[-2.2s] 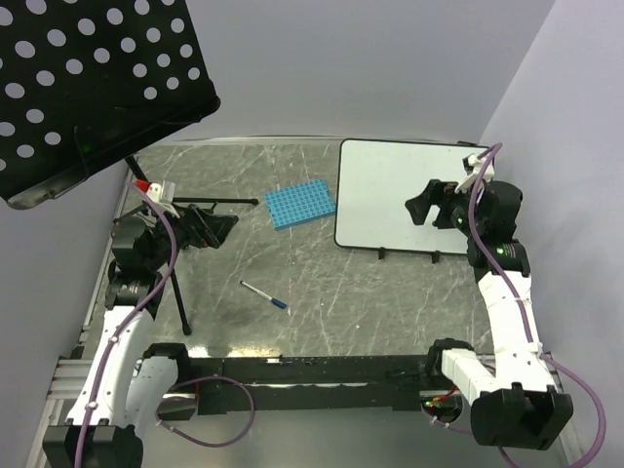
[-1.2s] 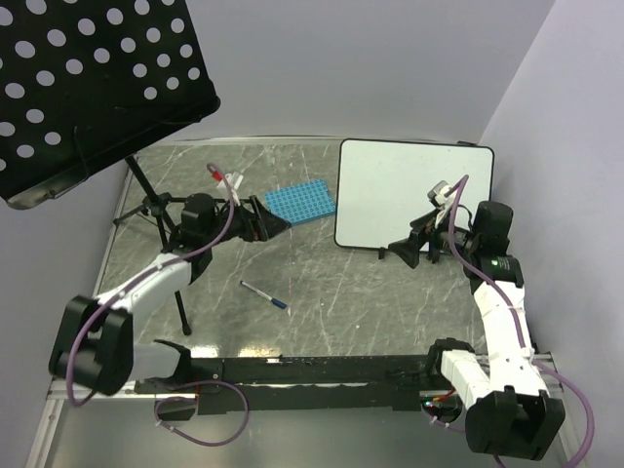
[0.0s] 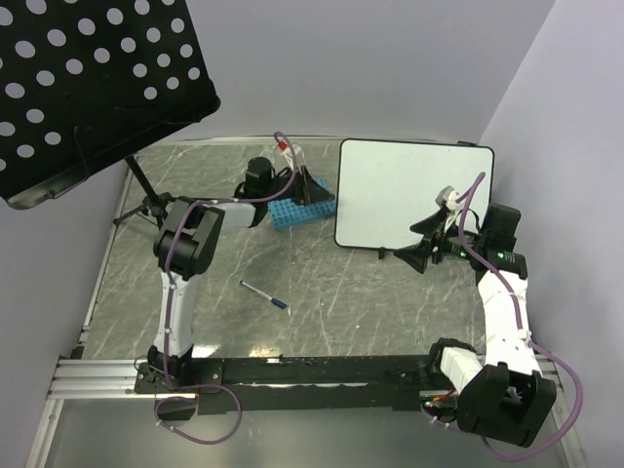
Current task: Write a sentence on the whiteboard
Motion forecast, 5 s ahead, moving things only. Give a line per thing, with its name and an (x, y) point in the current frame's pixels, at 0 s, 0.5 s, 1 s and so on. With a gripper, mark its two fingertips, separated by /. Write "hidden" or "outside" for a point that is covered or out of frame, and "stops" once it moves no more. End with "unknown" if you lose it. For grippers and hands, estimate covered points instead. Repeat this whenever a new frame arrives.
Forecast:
black-framed whiteboard: (413, 197) (413, 197) (416, 195) (407, 188) (397, 181) (389, 187) (377, 201) (363, 216) (361, 222) stops
robot's left gripper: (326, 196)/(334, 197) (343, 191)/(348, 191) (353, 190)/(353, 190) (352, 184)/(353, 184) (338, 172)/(338, 172) (324, 177)/(324, 177) (309, 198)/(309, 198) (292, 211)/(292, 210) (288, 213)/(288, 213) stops
robot's right gripper: (394, 250)/(410, 227) (395, 251)/(411, 228) (395, 251)/(410, 229) (395, 252)/(411, 230) (396, 251)/(411, 229) (408, 223)/(426, 200) (429, 213)/(453, 196) (445, 211)/(467, 203) (441, 208)/(458, 204) (424, 210)/(434, 206) (420, 211)/(424, 208)

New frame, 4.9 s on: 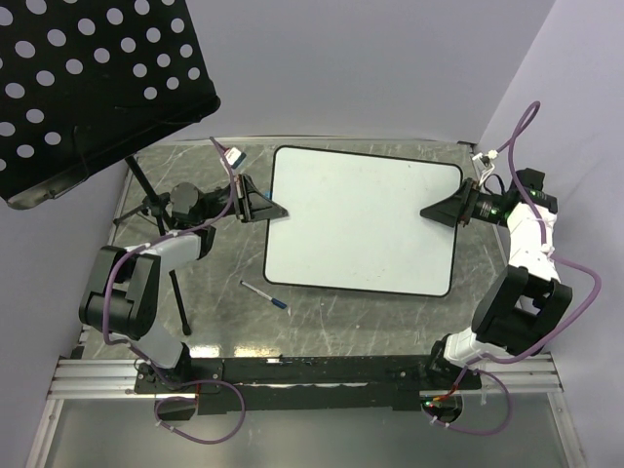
black-framed whiteboard: (362, 221) (364, 216) (365, 207) (365, 205) (365, 198) (374, 179) (389, 171) (397, 187) (396, 193) (397, 196) (391, 195)
robot's left gripper: (287, 211)/(287, 211) (288, 207)/(288, 208) (289, 200)/(289, 200) (289, 198)/(289, 198) (290, 194)/(290, 194) (300, 173)/(300, 174) (327, 164)/(327, 164) (338, 181)/(338, 181) (334, 193)/(334, 193) stops
robot's right gripper: (420, 211)/(425, 208) (419, 212)/(426, 206) (438, 210)/(453, 204) (438, 211)/(453, 204) (445, 209)/(465, 204) (460, 208)/(483, 204) (451, 216)/(475, 209) (449, 219)/(471, 213) (447, 222)/(468, 216) stops

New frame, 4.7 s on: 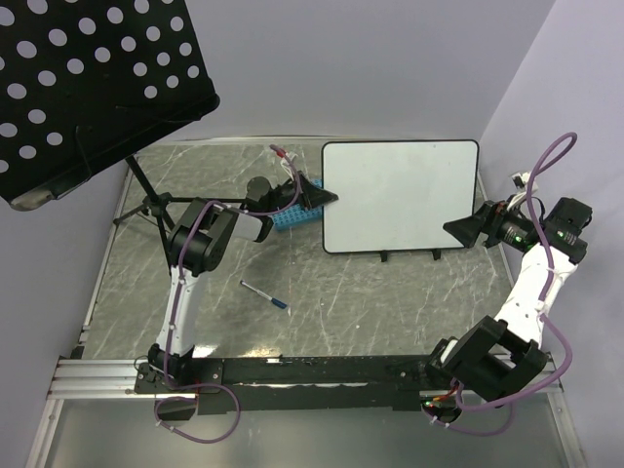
black-framed whiteboard: (399, 196) (387, 195) (372, 194) (395, 196) (406, 198) (399, 198) stops
robot's left gripper: (337, 197)/(337, 197) (322, 197)/(323, 197) (307, 195)/(307, 195) (335, 199)/(336, 199) (340, 200)/(341, 202) (335, 200)/(339, 205) (333, 199)/(340, 207) (332, 196)/(340, 204) (307, 202)/(320, 209) (266, 209)/(292, 213) (243, 270)/(272, 259)
robot's right gripper: (445, 224)/(465, 219) (444, 224)/(464, 218) (443, 225)/(462, 219) (442, 226)/(461, 220) (442, 227)/(461, 221) (441, 228)/(460, 221) (441, 228)/(460, 221) (441, 228)/(460, 222) (438, 229)/(456, 222) (406, 241)/(422, 227) (395, 251)/(409, 232)

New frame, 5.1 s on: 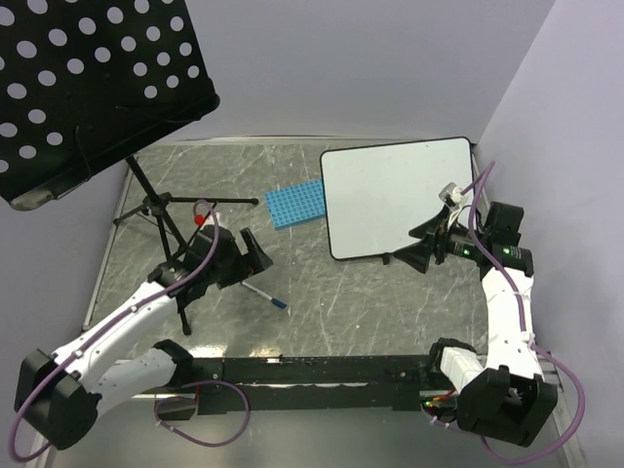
white marker pen: (263, 294) (263, 294) hidden (263, 294) hidden hidden (306, 258) (314, 262) (318, 264) (319, 264) (330, 253)
blue marker cap: (279, 303) (279, 303) hidden hidden hidden hidden (299, 280) (306, 283) (310, 284) (311, 284) (318, 272)
robot's left gripper: (241, 273)/(270, 261) (265, 300)/(290, 284) (275, 311)/(292, 299) (273, 306)/(281, 301) (278, 301)/(279, 301) (280, 299)/(280, 299) (296, 283)/(296, 283) (307, 284)/(308, 284) (309, 286)/(309, 286) (306, 284)/(312, 288) (290, 255)/(315, 271)
robot's right gripper: (394, 252)/(409, 232) (390, 253)/(404, 233) (390, 255)/(404, 234) (389, 255)/(403, 234) (388, 256)/(401, 235) (372, 266)/(380, 244) (332, 265)/(338, 253) (308, 263)/(316, 256) (308, 265)/(311, 262) (310, 263)/(311, 263) (326, 244)/(327, 244)

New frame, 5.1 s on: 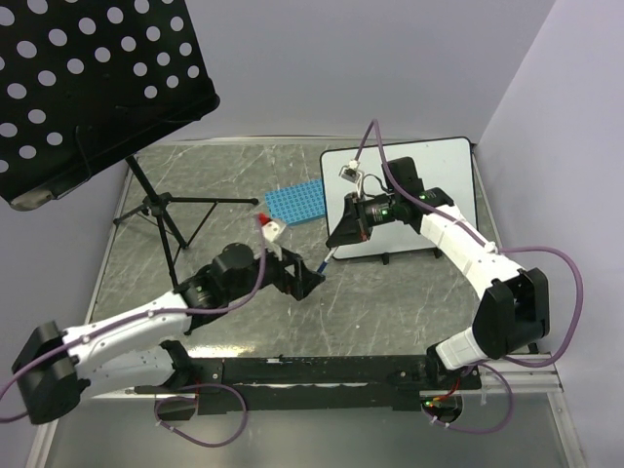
white marker pen: (333, 250) (338, 248) (337, 242) (335, 253) (334, 250) (333, 249) (334, 248) (334, 246) (348, 240) (365, 233) (377, 231)
blue marker cap: (321, 268) (327, 265) hidden hidden hidden (316, 265) (316, 264) (317, 261) (294, 254) hidden hidden
robot's left gripper: (300, 257)/(323, 275) (333, 264)/(334, 265) (323, 259)/(323, 259) (322, 267)/(323, 267) (325, 261)/(326, 261) (327, 260)/(327, 261) (315, 254)/(324, 267) (318, 266)/(318, 266) (287, 260)/(288, 260) (263, 261)/(264, 261) (250, 264)/(260, 263)
robot's right gripper: (326, 244)/(327, 243) (330, 244)/(330, 243) (337, 254)/(335, 241) (334, 256)/(332, 245) (328, 253)/(327, 247) (327, 247)/(327, 246) (327, 247)/(327, 246) (327, 246)/(327, 245) (355, 208)/(356, 207) (372, 229)/(373, 227) (379, 225)/(380, 224)

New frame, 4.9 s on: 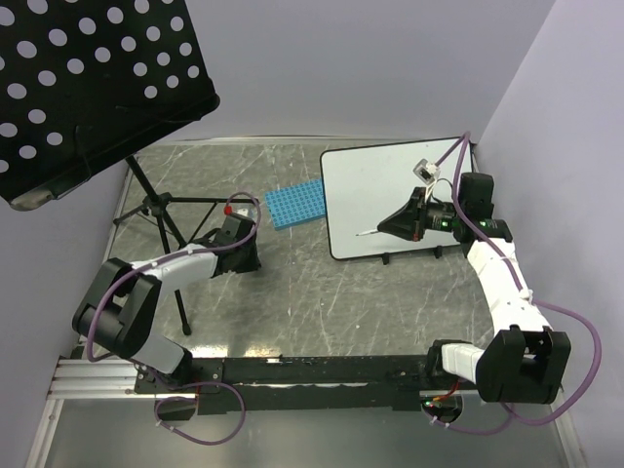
white marker pen: (375, 231) (380, 230) (385, 230) (385, 231) stops
robot's left gripper: (254, 266)/(258, 265) (246, 245)/(271, 241) (278, 204)/(299, 207) (299, 204)/(315, 206) (315, 196)/(327, 197) (333, 200)/(337, 201) (336, 202)/(338, 202) (339, 202)/(339, 202) (335, 208)/(340, 209) (330, 206)/(337, 208) (338, 201)/(338, 201)
robot's right gripper: (378, 225)/(379, 224) (381, 224)/(381, 223) (389, 224)/(390, 222) (390, 225)/(390, 223) stops

